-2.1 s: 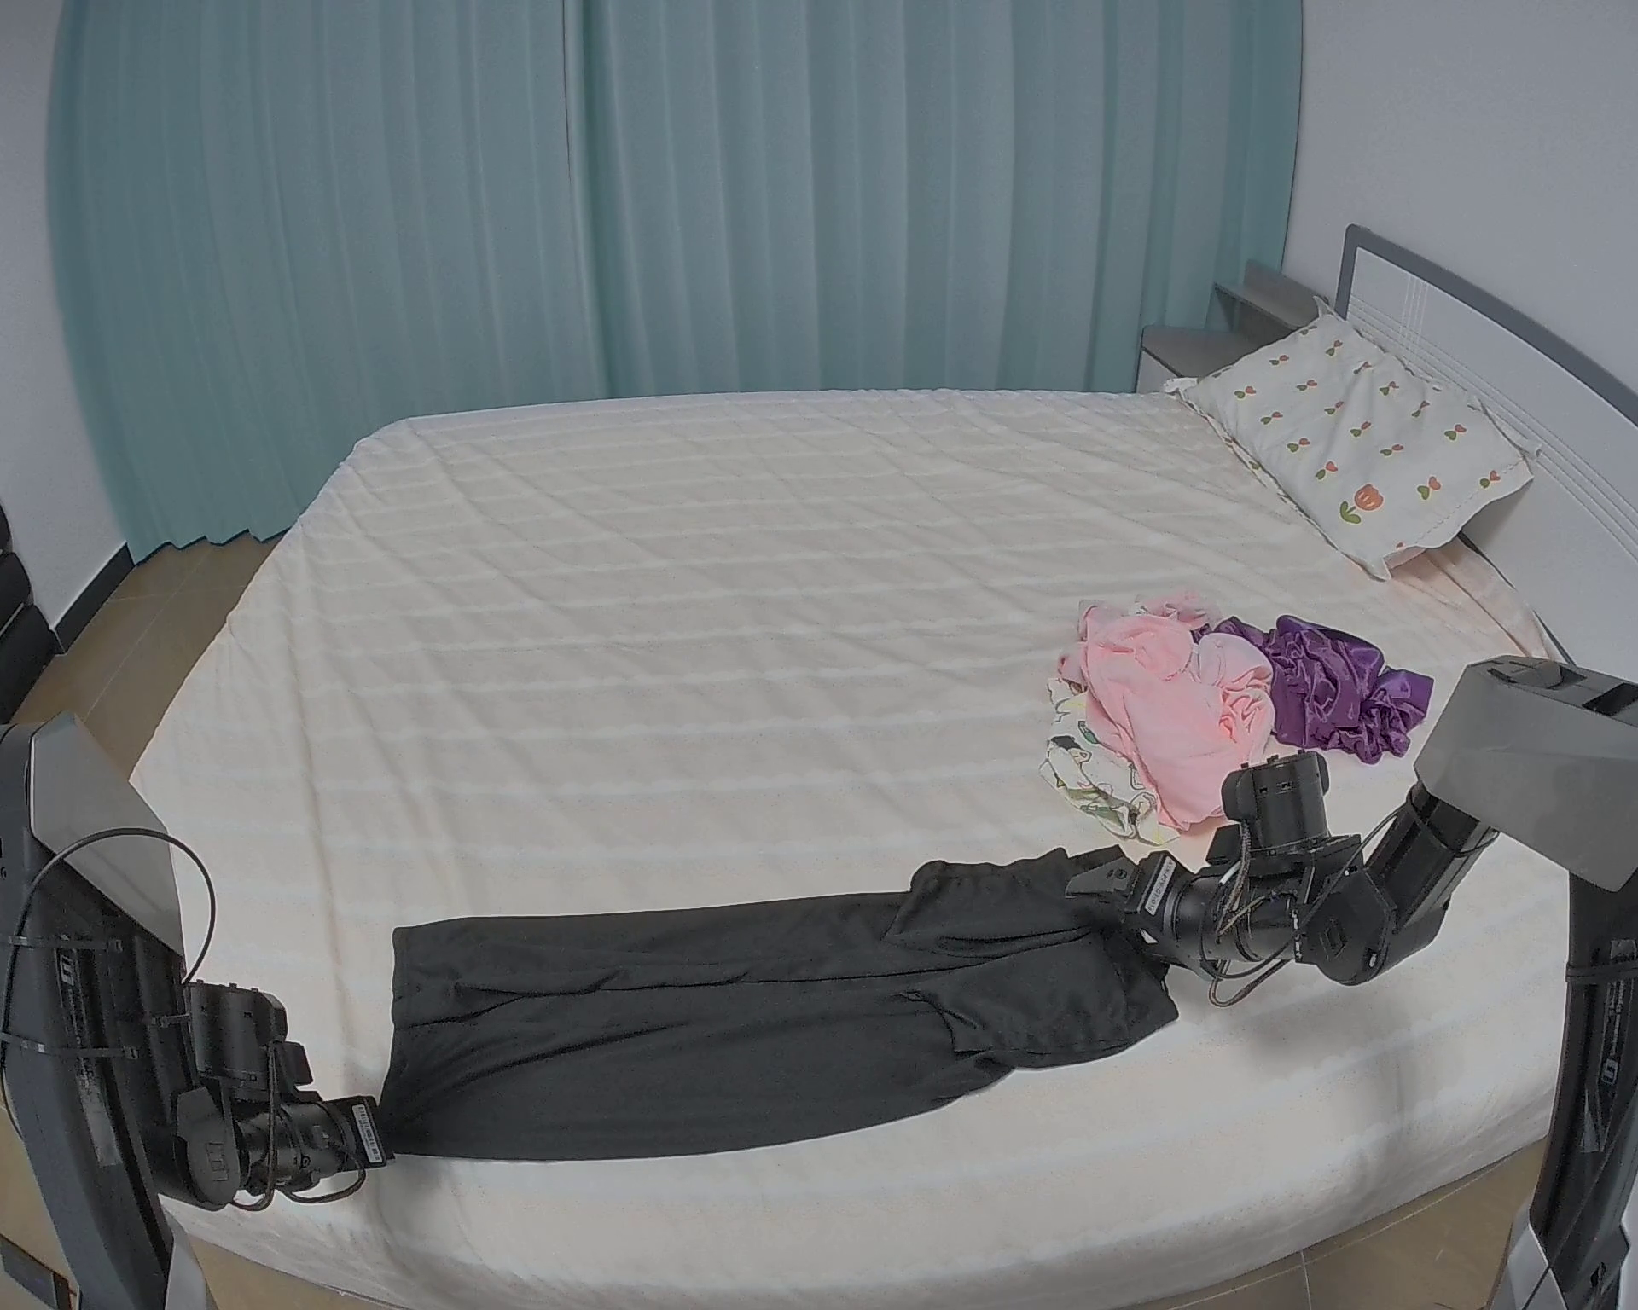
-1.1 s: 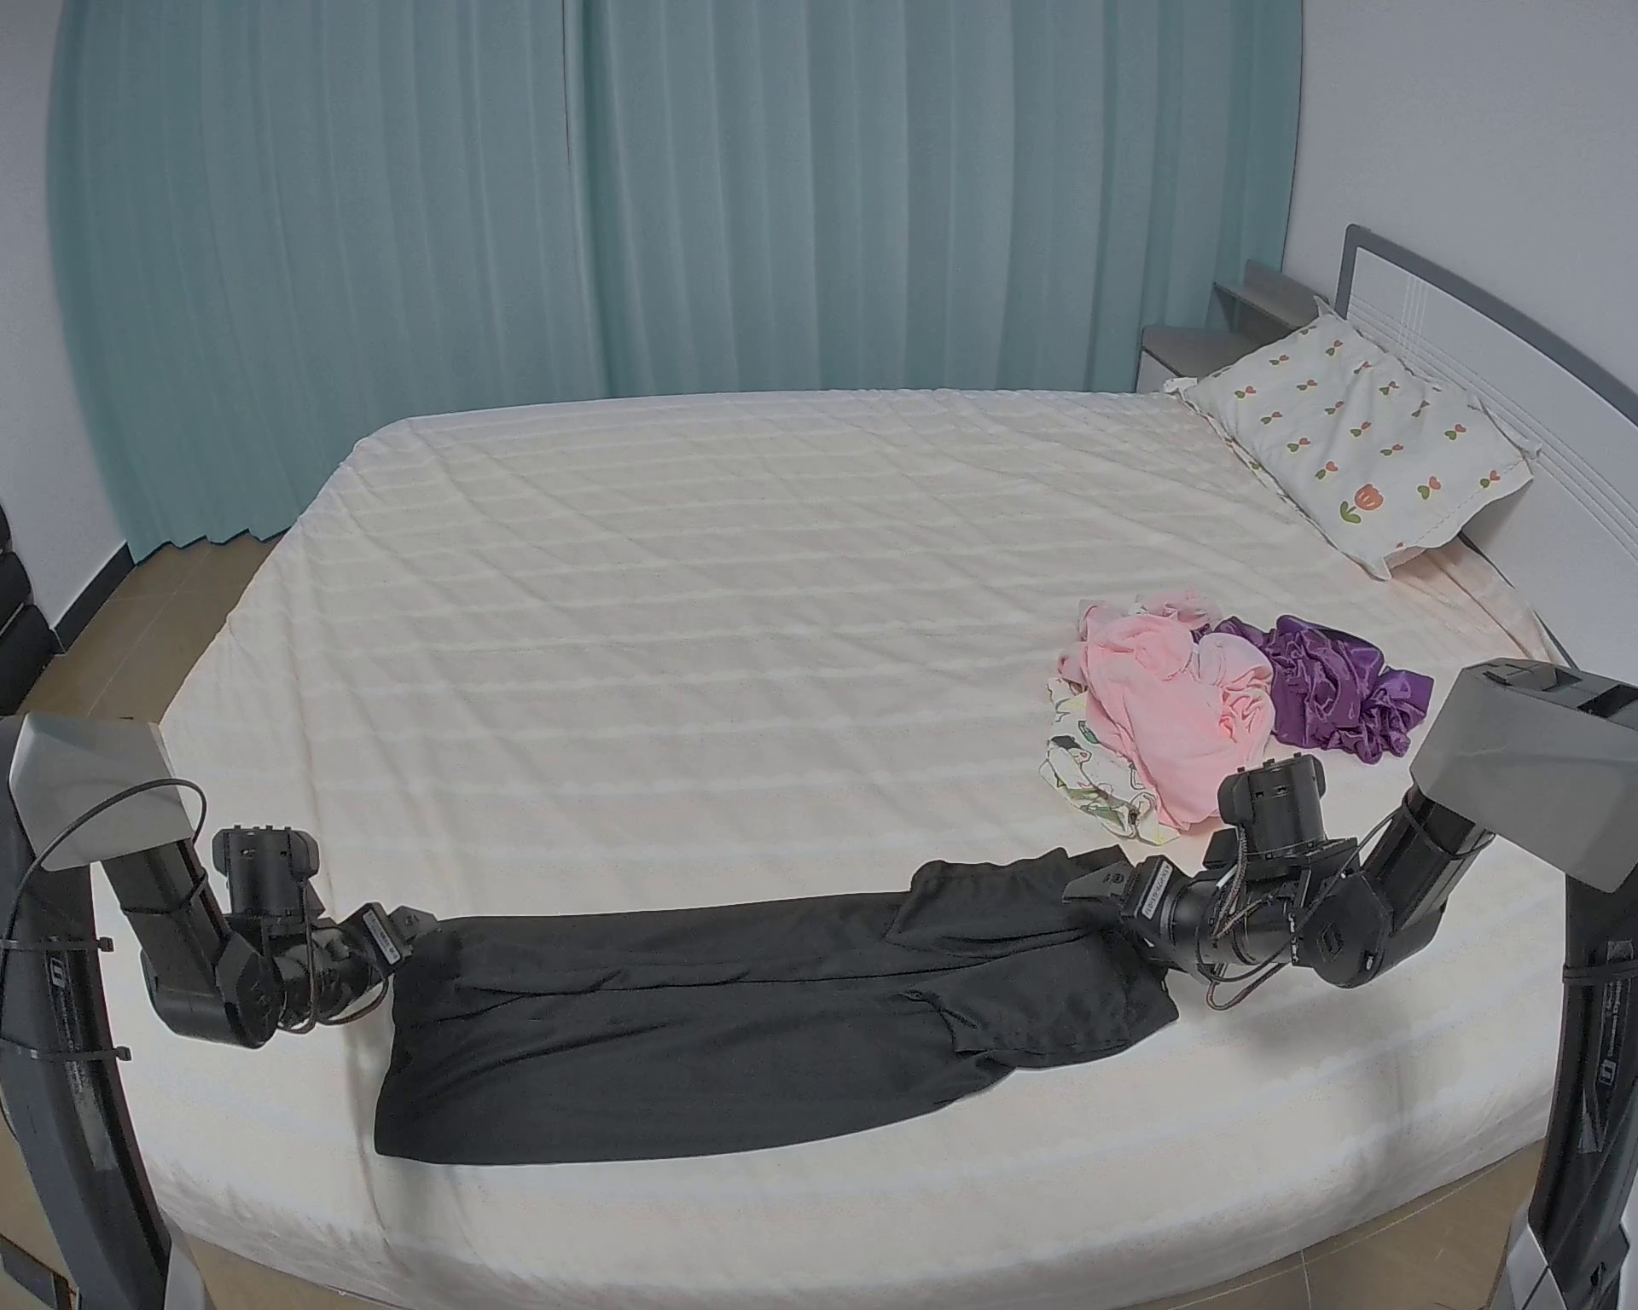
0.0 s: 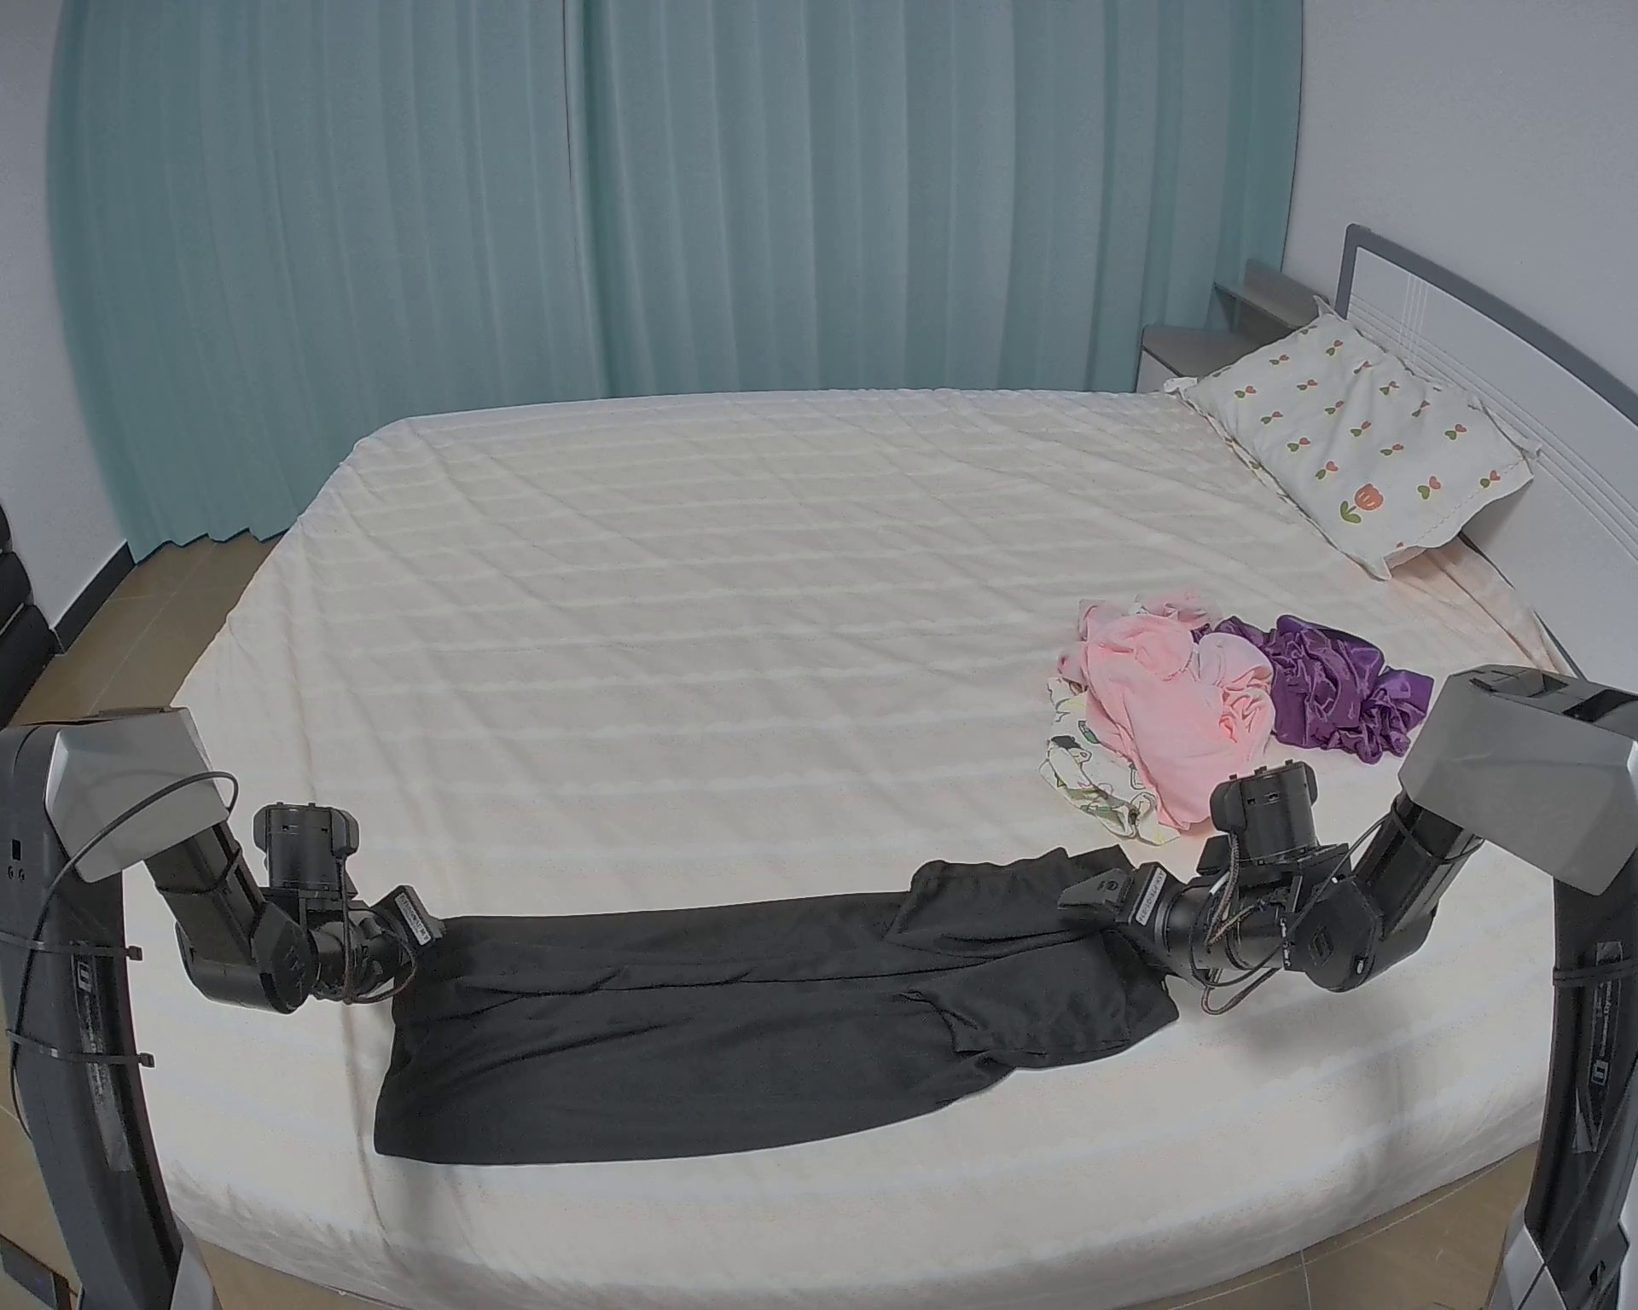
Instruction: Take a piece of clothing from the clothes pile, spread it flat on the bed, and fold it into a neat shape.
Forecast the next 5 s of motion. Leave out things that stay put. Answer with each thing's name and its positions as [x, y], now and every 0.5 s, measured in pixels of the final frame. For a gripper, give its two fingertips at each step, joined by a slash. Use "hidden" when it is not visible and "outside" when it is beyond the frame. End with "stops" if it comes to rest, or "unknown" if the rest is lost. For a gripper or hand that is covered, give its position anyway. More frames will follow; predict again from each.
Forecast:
robot's left gripper: [414, 948]/[437, 931] [407, 917]/[411, 914] [389, 932]/[424, 898] [376, 958]/[440, 893] stops
robot's right gripper: [1066, 898]/[1140, 955] [1063, 897]/[1137, 953] [1063, 882]/[1136, 939] [1030, 855]/[1111, 898] [1048, 914]/[1056, 916] [1082, 928]/[1087, 929] [1055, 897]/[1146, 917] [1093, 914]/[1180, 948] [1086, 981]/[1169, 992] [1129, 997]/[1135, 998] [1101, 976]/[1185, 993]

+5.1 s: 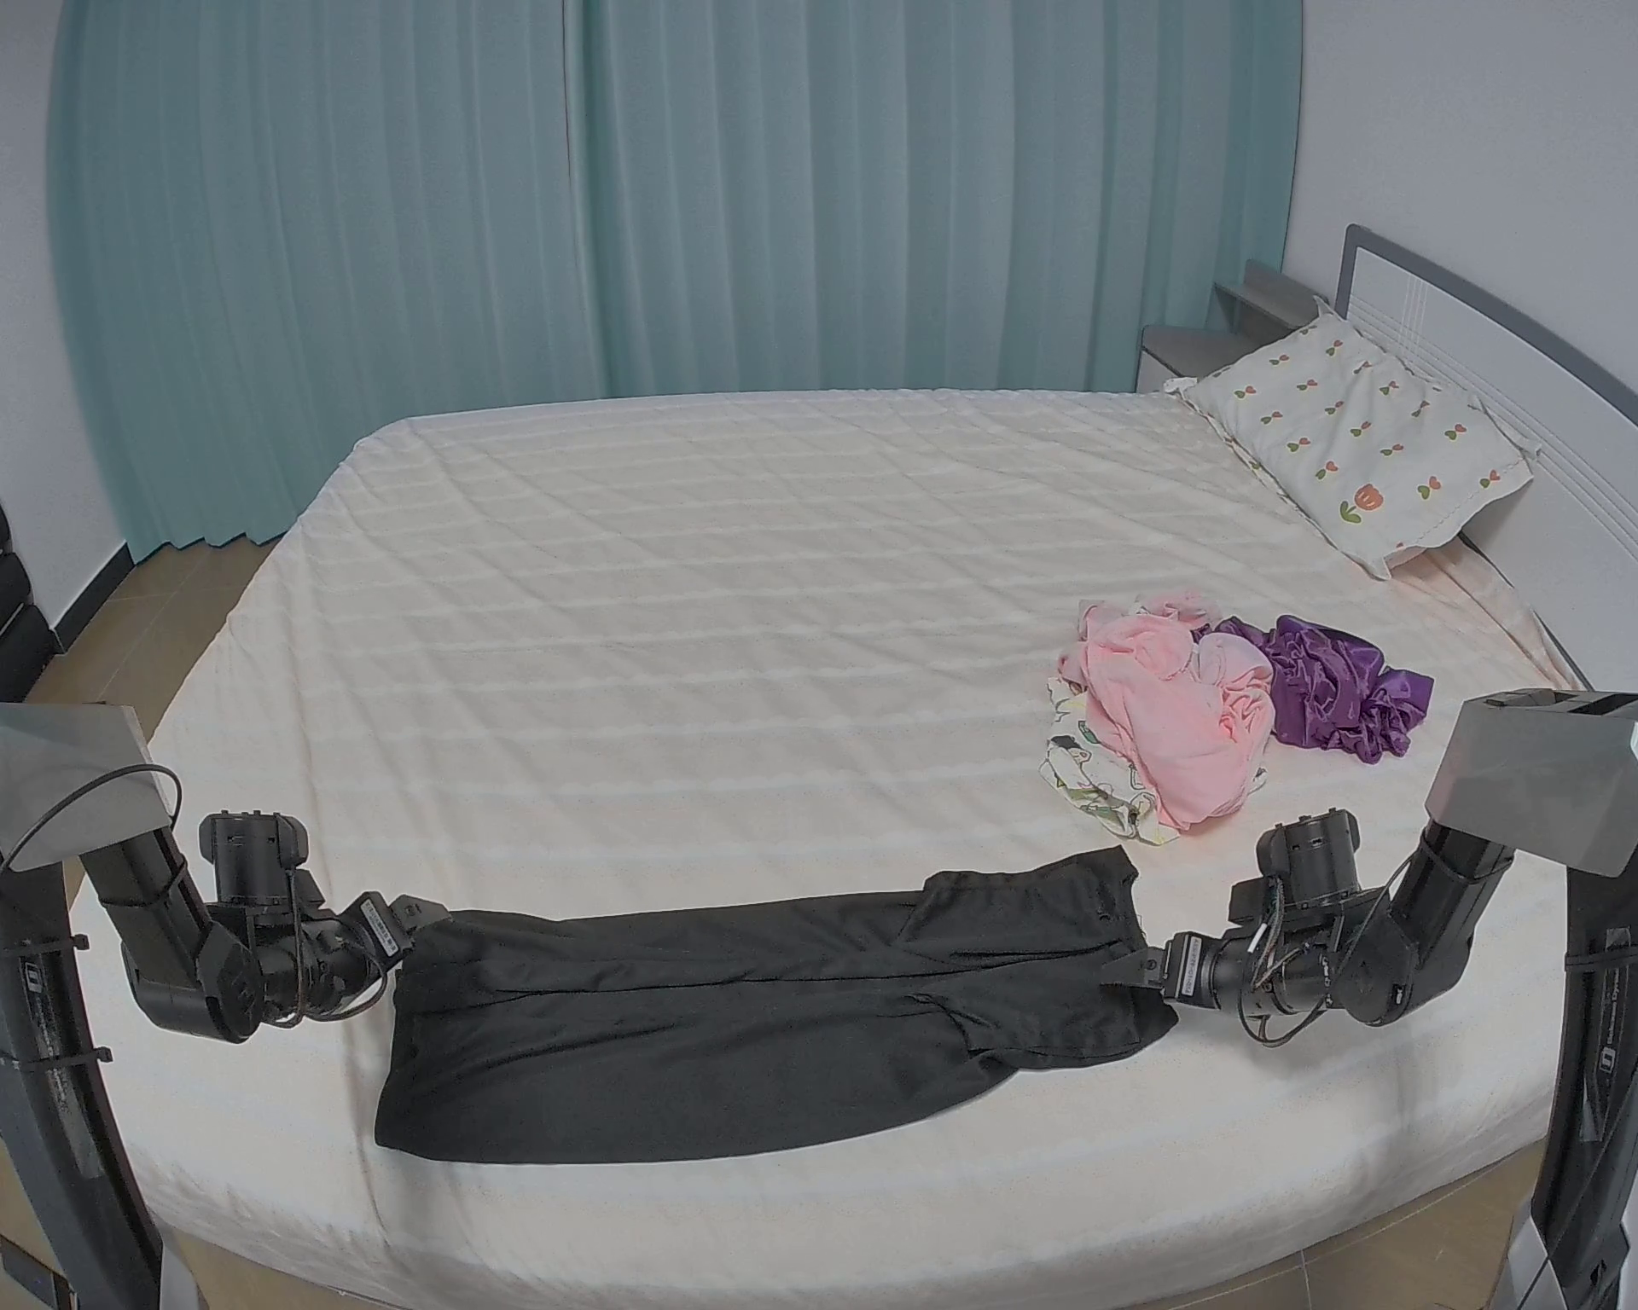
black trousers: [763, 1013] [763, 1013] [763, 1013] [762, 1014] [752, 1016] [718, 1016] [712, 1016] [696, 1016] [653, 1008] [581, 995] [577, 986]
robot's left gripper: [377, 979]/[449, 923] [397, 1003]/[483, 974] [403, 1010]/[490, 985] [447, 1001]/[454, 999] [414, 986]/[422, 983] [353, 956]/[360, 953] [380, 965]/[387, 961] [451, 969]/[459, 966] [551, 944]/[561, 940] [609, 889]/[619, 885] [634, 894]/[684, 868]

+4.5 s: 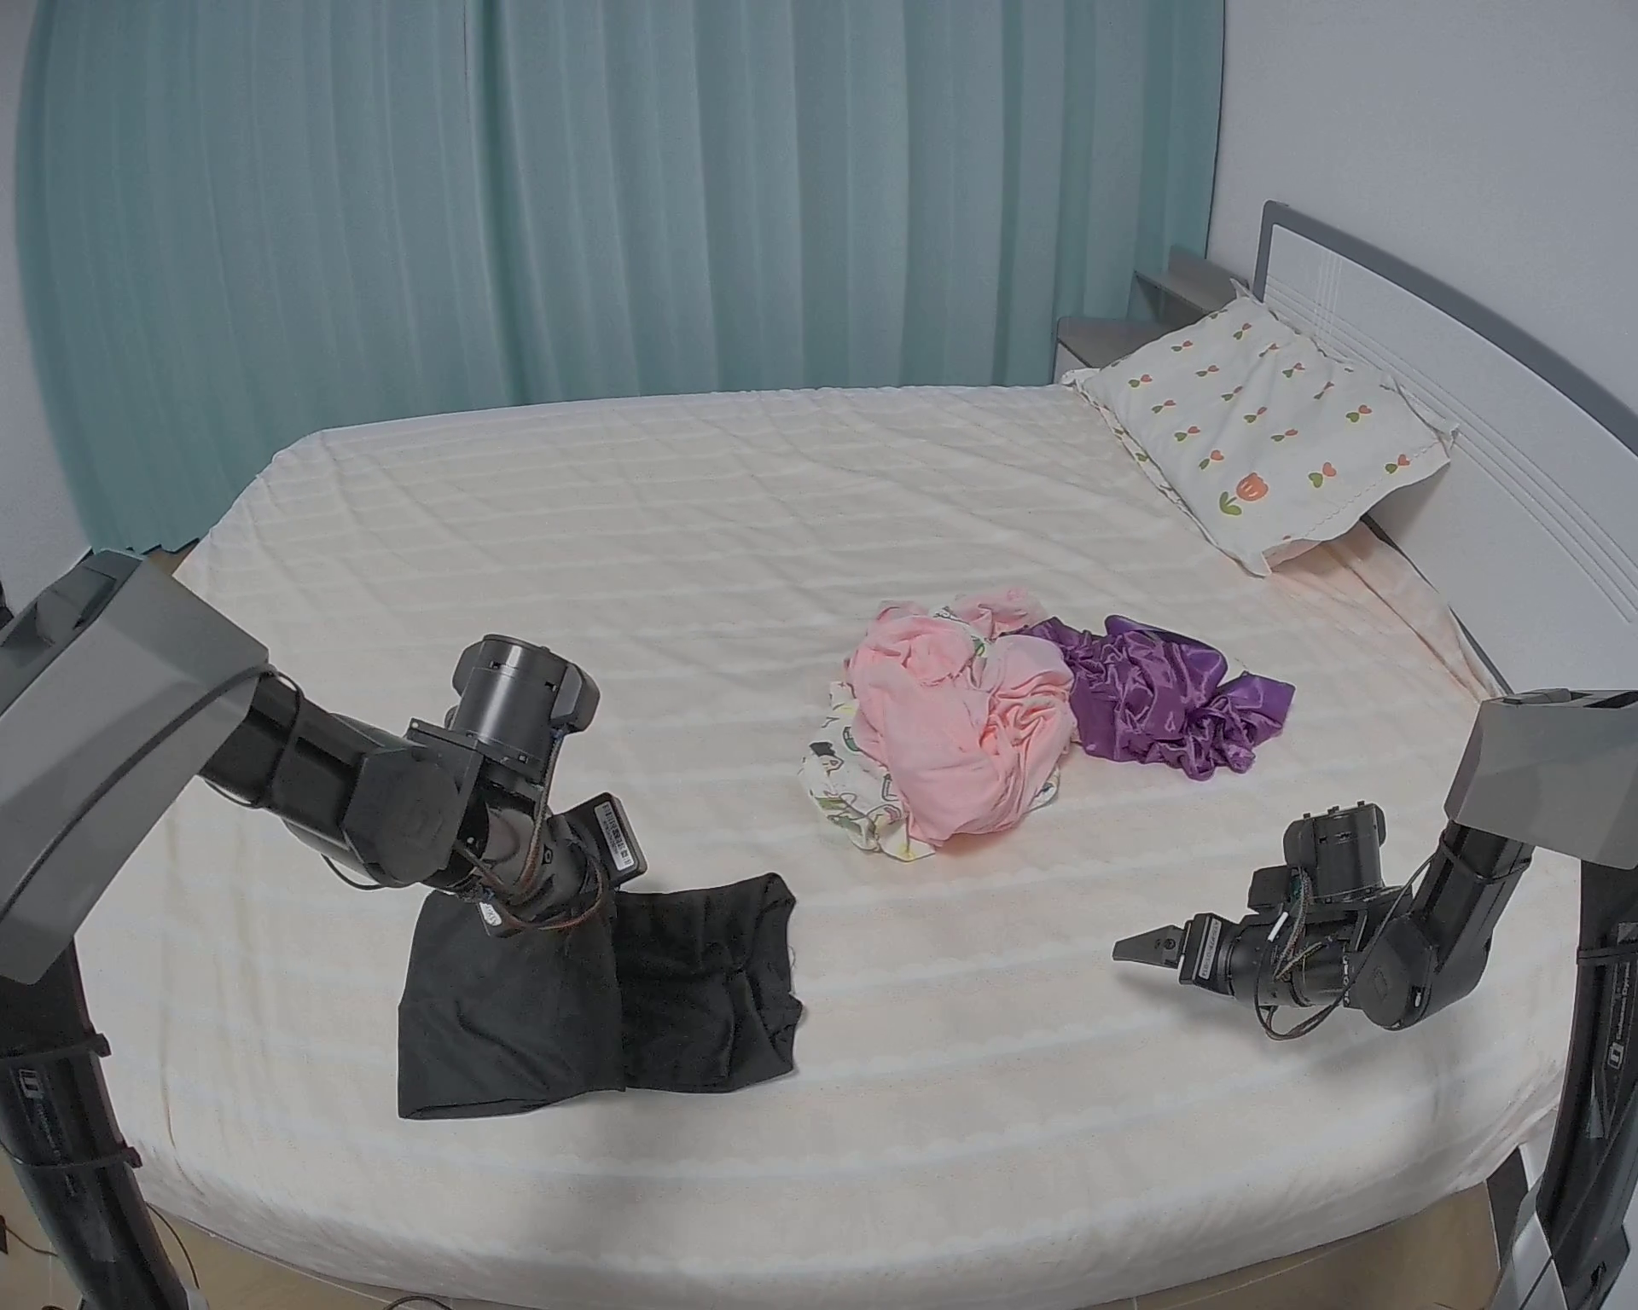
black trousers: [581, 995] [577, 986] [572, 977] [568, 967] [630, 965] [692, 963] [775, 962] [878, 966] [902, 970] stops
robot's left gripper: [609, 889]/[619, 885] [634, 894]/[684, 868] [604, 896]/[704, 824] [528, 972]/[622, 893] [486, 986]/[560, 891] [462, 983]/[526, 883] stops
robot's right gripper: [1119, 947]/[1195, 976] [1117, 950]/[1194, 979] [1115, 955]/[1192, 982] [1108, 958]/[1185, 985] [1096, 959]/[1174, 987] [1084, 942]/[1162, 970] [1062, 903]/[1147, 934] [989, 932]/[1089, 950] [1031, 987]/[1137, 975] [1108, 972]/[1210, 966] [1122, 906]/[1219, 921]

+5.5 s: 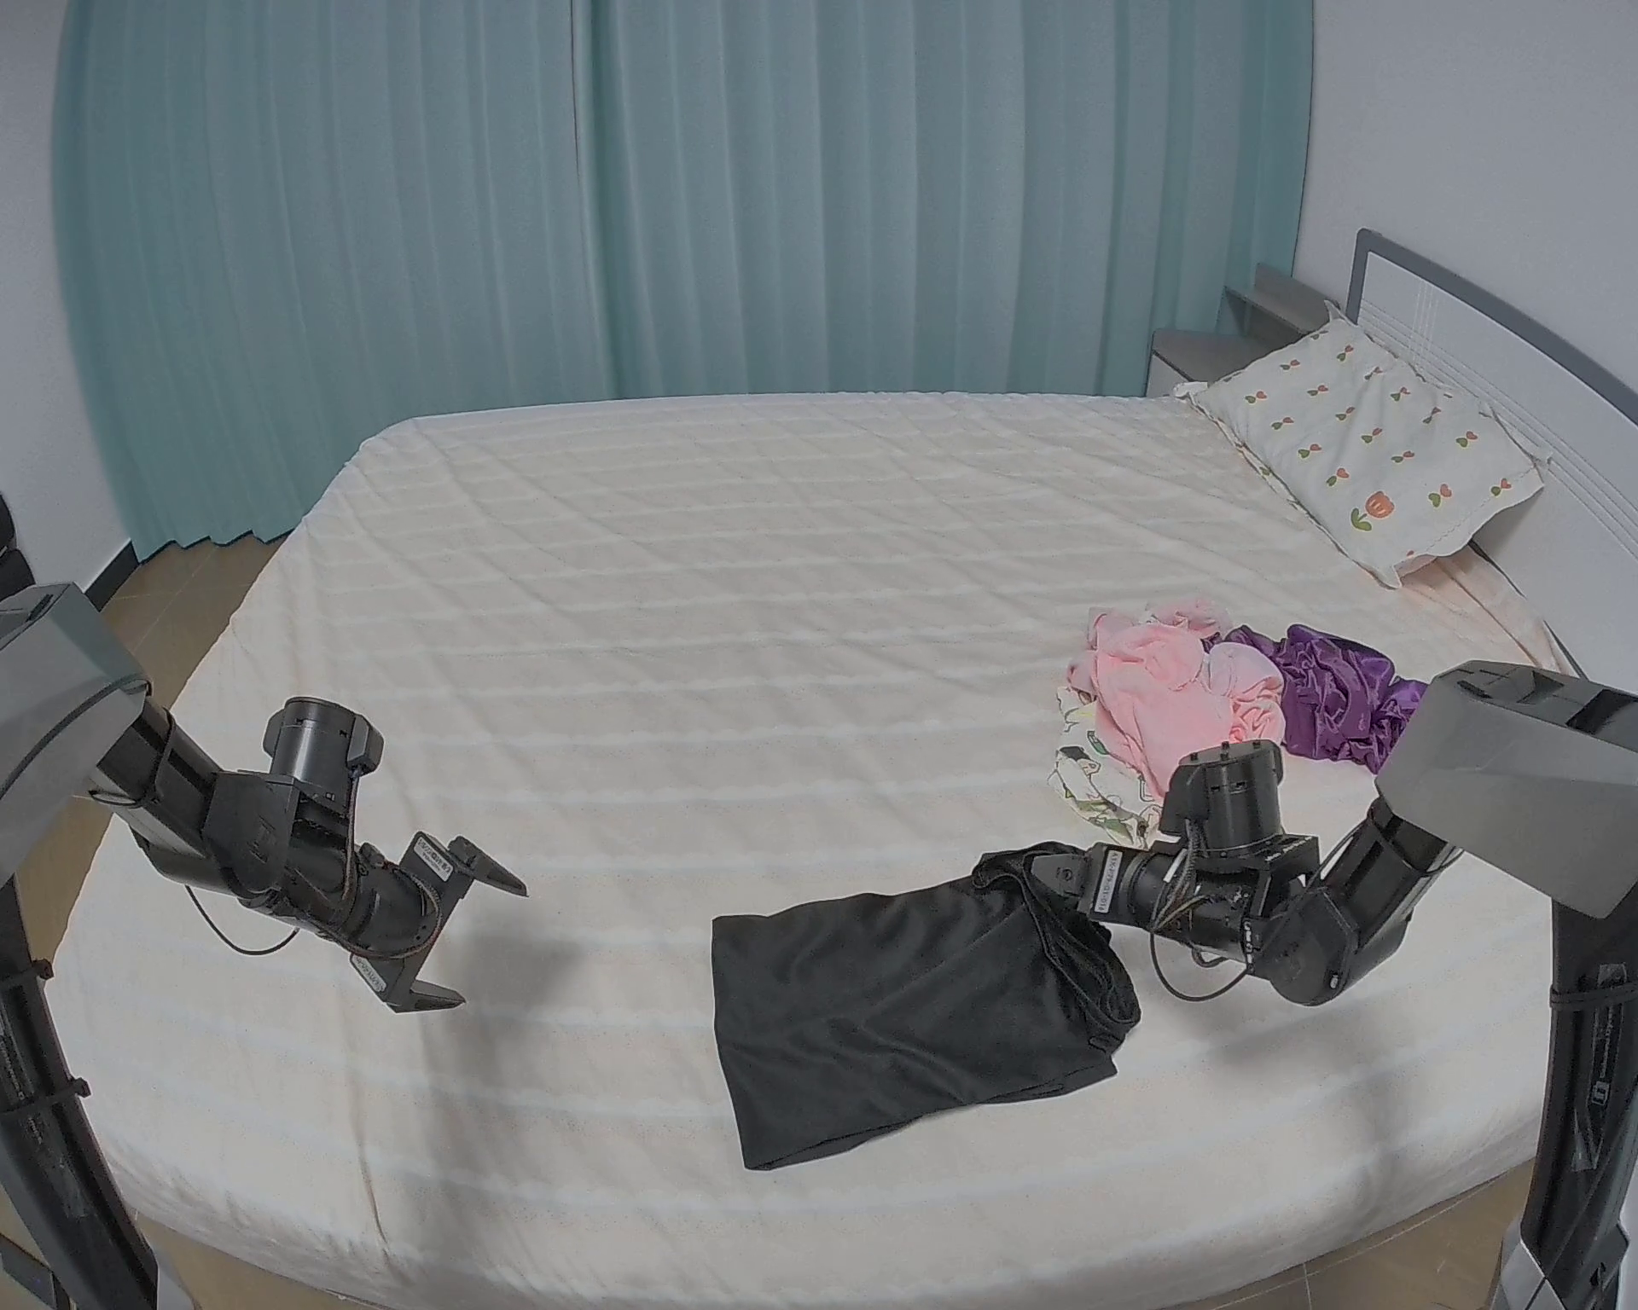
robot's right gripper: [1038, 865]/[1137, 882] [986, 895]/[1090, 886] [1050, 861]/[1148, 863] [1087, 843]/[1179, 871] [1072, 894]/[1157, 912] [1061, 994]/[1141, 990] [1122, 1031]/[1128, 1030] [1126, 1052]/[1153, 1047] [1082, 920]/[1162, 933] [1023, 854]/[1105, 878] [1046, 866]/[1050, 868]

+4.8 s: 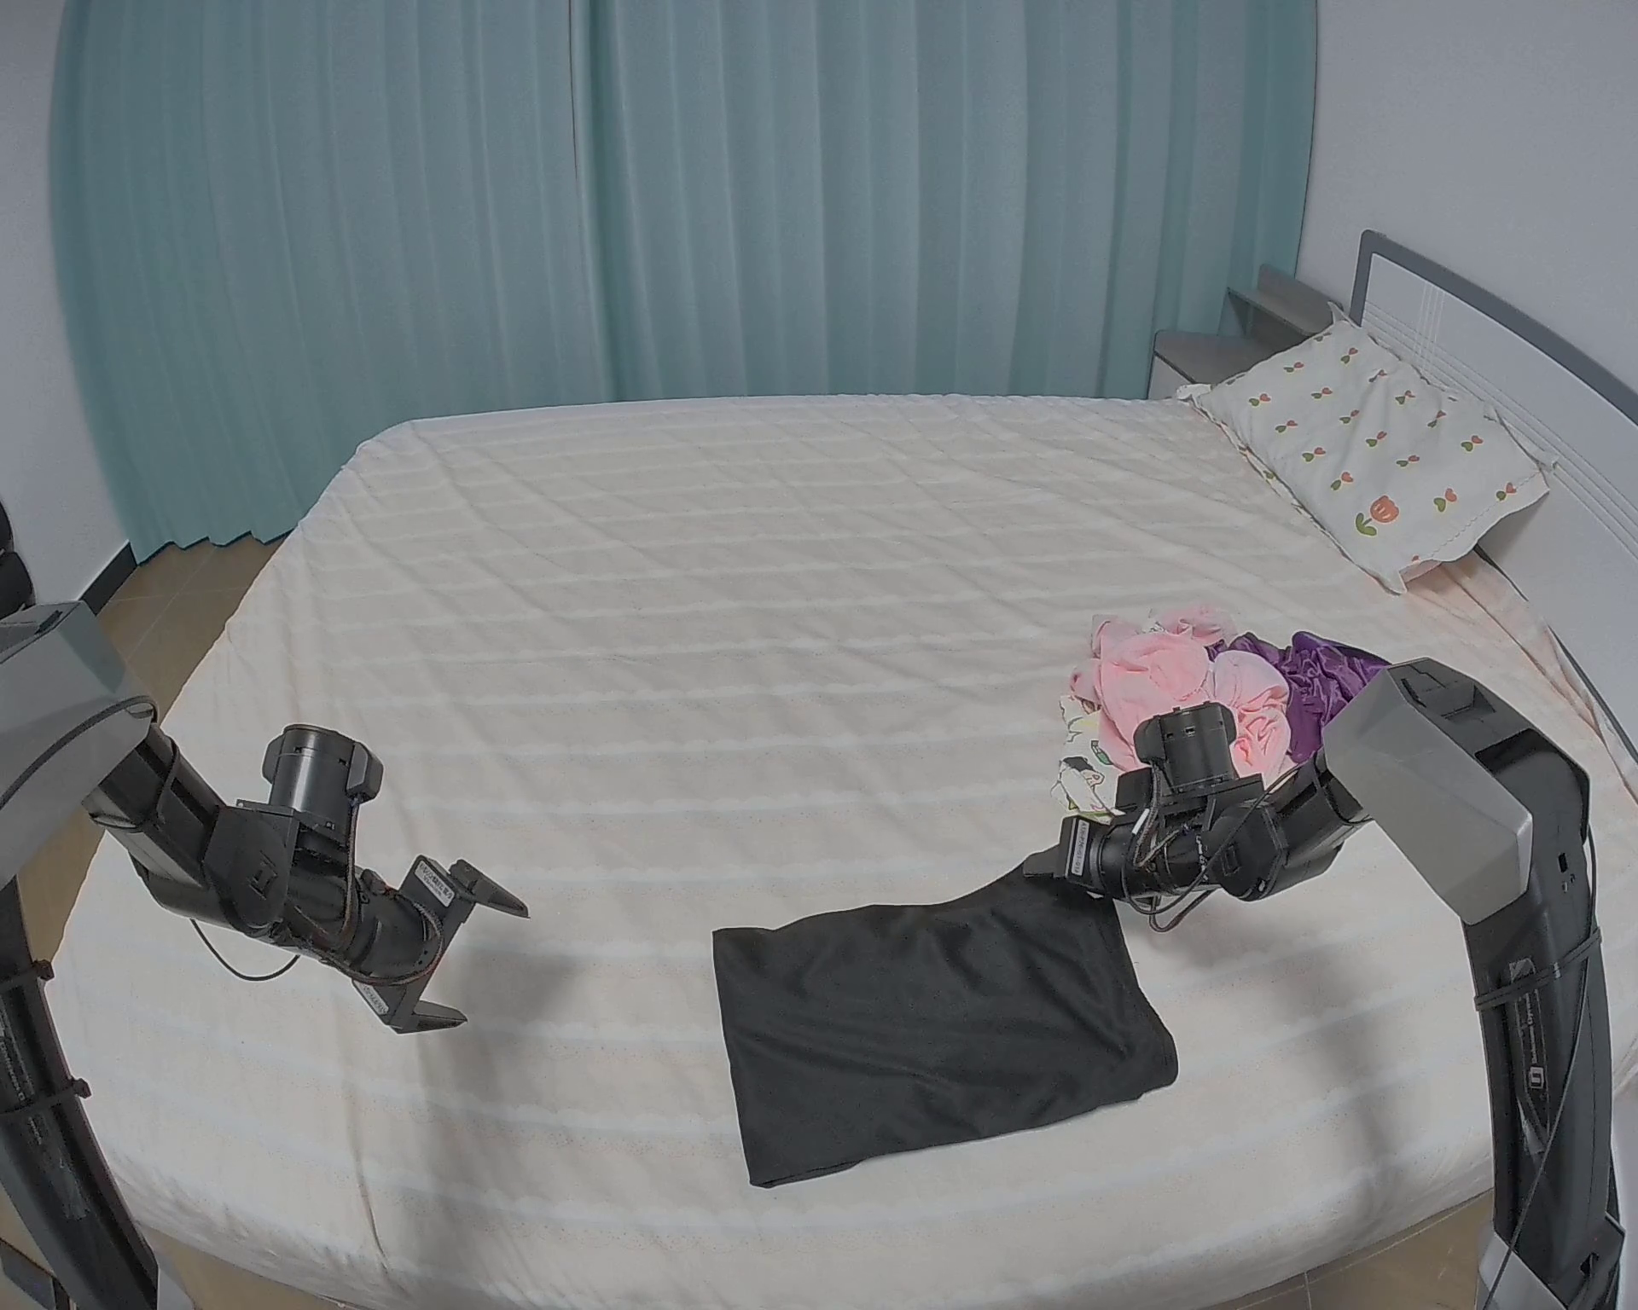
robot's left gripper: [466, 1014]/[526, 912] [466, 1014]/[525, 912] [466, 1013]/[526, 912] [466, 1013]/[526, 911] [466, 1014]/[526, 912] [466, 1013]/[526, 911] [466, 1013]/[526, 911] [466, 1013]/[526, 912] [519, 1036]/[596, 943] [630, 1026]/[743, 996] [710, 1030]/[824, 1017]
robot's right gripper: [1036, 865]/[1059, 873] [1066, 851]/[1071, 854] [1063, 842]/[1091, 856] [1062, 880]/[1137, 916] [1090, 995]/[1166, 1005] [1143, 1030]/[1147, 1030] [1160, 1041]/[1168, 1040] [1107, 991]/[1183, 994] [1058, 979]/[1139, 983] [1095, 963]/[1172, 983] [1095, 988]/[1170, 1006]

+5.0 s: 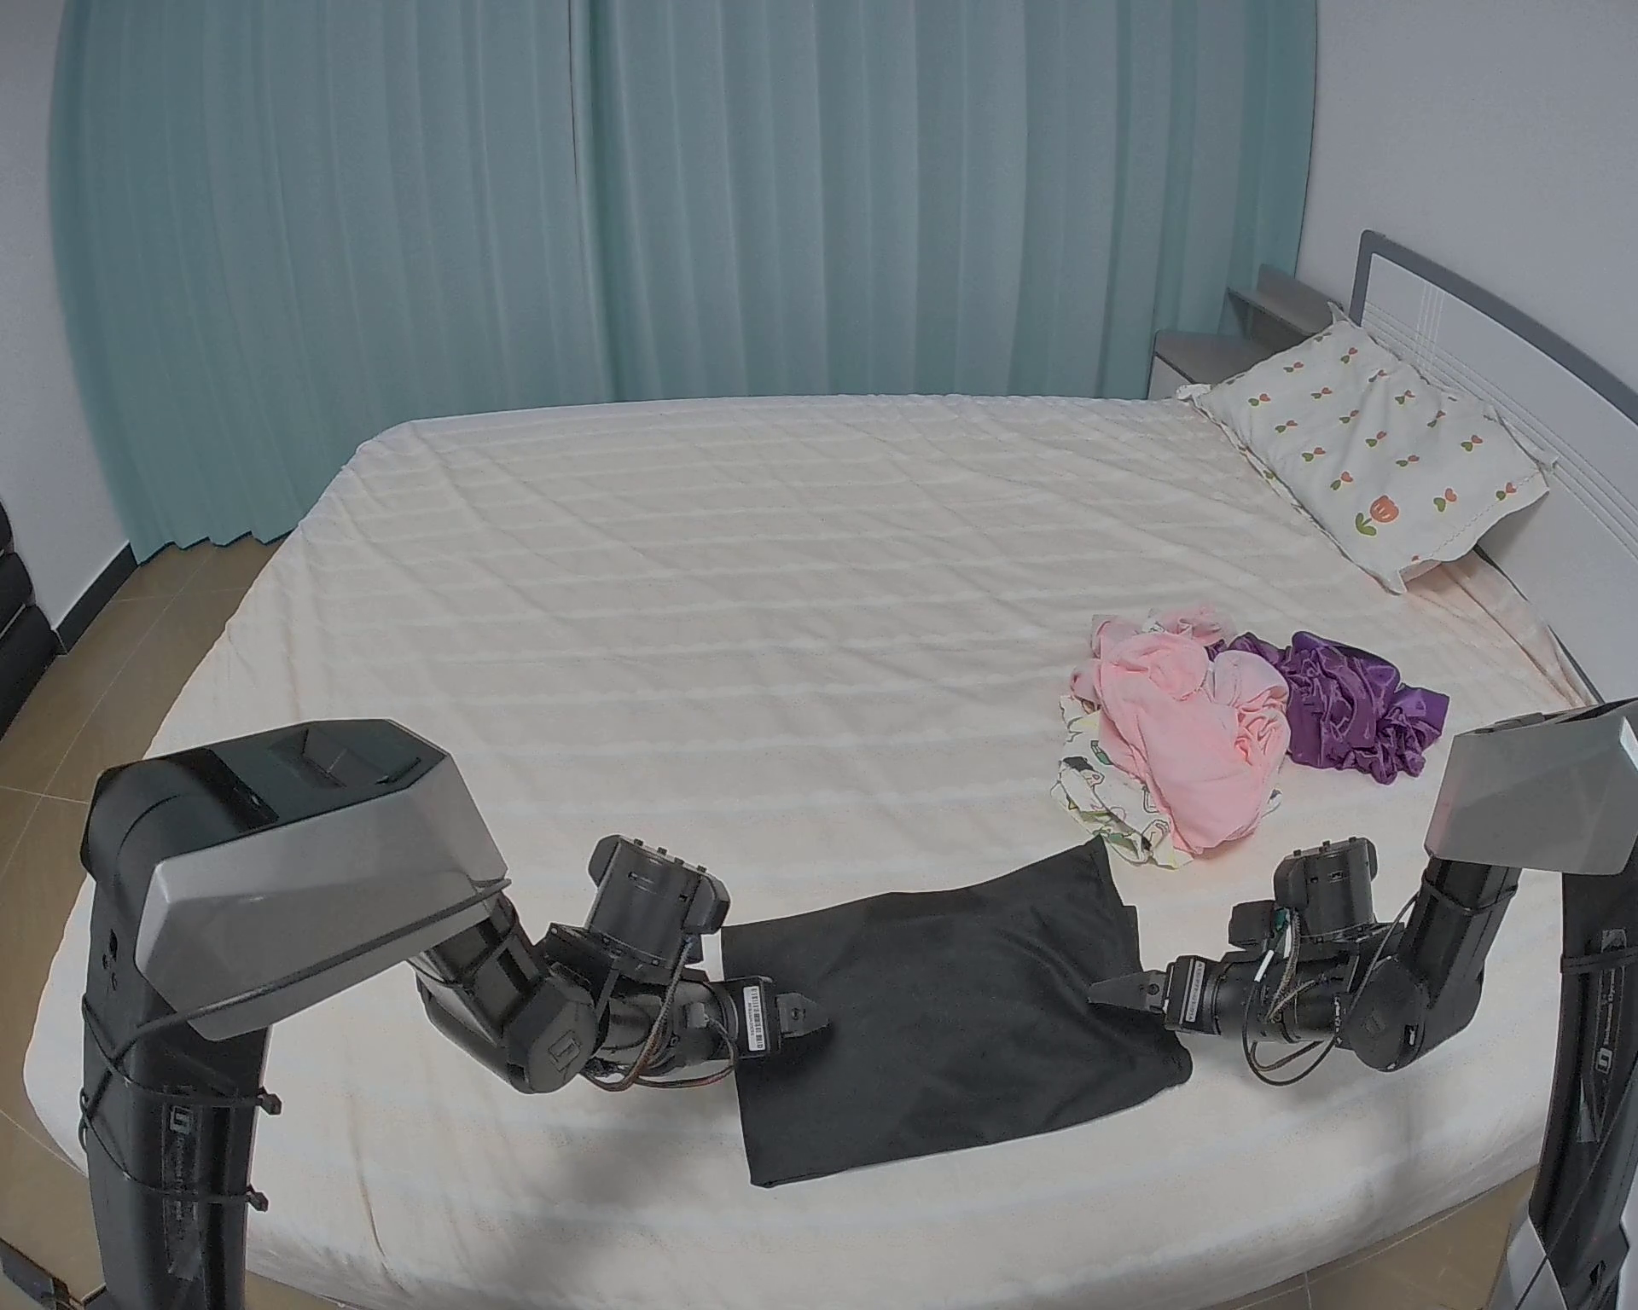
black trousers: [944, 1016] [944, 1016] [947, 1018] [926, 1030] [906, 1041] [876, 1056] [858, 1061] [859, 1056] [856, 1025] [855, 991] [860, 988]
robot's left gripper: [710, 1030]/[824, 1017] [741, 1043]/[855, 1035] [788, 1044]/[796, 1043] [748, 1042]/[755, 1040] [708, 1049]/[716, 1048] [668, 1053]/[676, 1051] [641, 1069]/[659, 1066] [597, 1075]/[701, 1042] [585, 1099]/[687, 1062] stops
robot's right gripper: [1095, 988]/[1170, 1006] [1095, 988]/[1170, 1007] [1095, 989]/[1170, 1009] [1092, 991]/[1167, 1012] [1092, 991]/[1166, 1013] [1091, 991]/[1166, 1014] [1089, 991]/[1164, 1013] [1050, 1008]/[1129, 1020] [1003, 1052]/[1092, 1050] [1016, 1073]/[1051, 1070] [1057, 1092]/[1063, 1091]

